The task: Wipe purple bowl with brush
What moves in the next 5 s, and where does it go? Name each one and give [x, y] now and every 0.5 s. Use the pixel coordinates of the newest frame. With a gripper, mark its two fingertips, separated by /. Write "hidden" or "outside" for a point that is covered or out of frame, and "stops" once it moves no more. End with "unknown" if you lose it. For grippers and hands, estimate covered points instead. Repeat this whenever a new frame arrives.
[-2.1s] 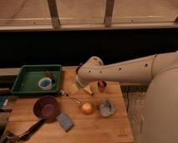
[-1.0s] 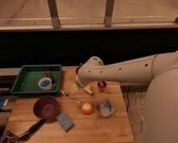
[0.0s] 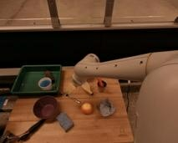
robot's right gripper: [68, 92]/[79, 78] [48, 96]/[56, 79] [43, 100]/[51, 82] [43, 100]/[49, 82] [29, 113]/[32, 91] [14, 136]/[13, 113] [14, 137]/[13, 114] [20, 141]/[19, 119] outside/[24, 126] [20, 141]/[20, 132] [18, 137]/[18, 136]

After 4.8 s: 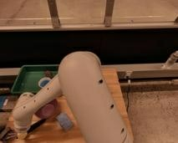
black-handled brush: [24, 131] [23, 132] [18, 129] [9, 121] [24, 113] [38, 111] [42, 111] [50, 108] [58, 105] [58, 103] [55, 106]
robot's right gripper: [19, 138]/[18, 134] [17, 138]/[17, 137] [11, 135]/[11, 134] outside [14, 118]/[14, 116] [35, 115]/[36, 113] [35, 115]/[36, 114] [52, 110]/[52, 109] [59, 107]/[59, 105] [54, 104]/[54, 103] [48, 109]/[48, 108]

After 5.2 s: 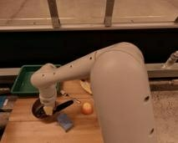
black-handled brush: [54, 109] [53, 108] [52, 106] [52, 104] [55, 100] [55, 100] [52, 105] [62, 109] [63, 100] [54, 102] [56, 103]
purple bowl: [44, 107] [44, 107] [43, 107] [43, 107] [44, 107] [44, 107] [43, 107] [44, 109] [48, 107] [45, 107] [44, 107]
robot's right gripper: [50, 111]/[50, 110] [58, 106]/[58, 104] [50, 102]/[51, 101] [47, 109]/[47, 108] [54, 106]/[54, 105] [48, 100]/[48, 99] [46, 108]/[46, 107] [57, 112]/[57, 111] [58, 103]/[58, 102] [50, 104]/[50, 103] [47, 113]/[48, 111]

